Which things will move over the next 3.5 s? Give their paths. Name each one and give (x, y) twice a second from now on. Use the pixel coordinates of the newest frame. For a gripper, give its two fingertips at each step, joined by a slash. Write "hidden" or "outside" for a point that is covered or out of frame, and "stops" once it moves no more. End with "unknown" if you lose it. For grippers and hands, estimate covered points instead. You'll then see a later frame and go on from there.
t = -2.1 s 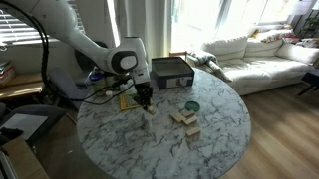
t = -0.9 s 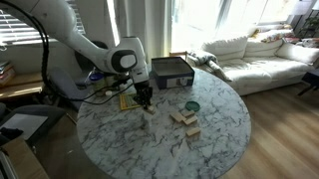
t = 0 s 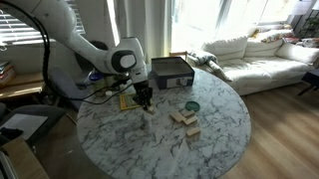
gripper: (146, 110)/(149, 107) (147, 110)/(150, 107) (147, 110)/(150, 107) (145, 111)/(151, 104) (148, 108)/(156, 98) (157, 102)/(159, 90) (161, 97)/(156, 87) (158, 92)/(149, 83)

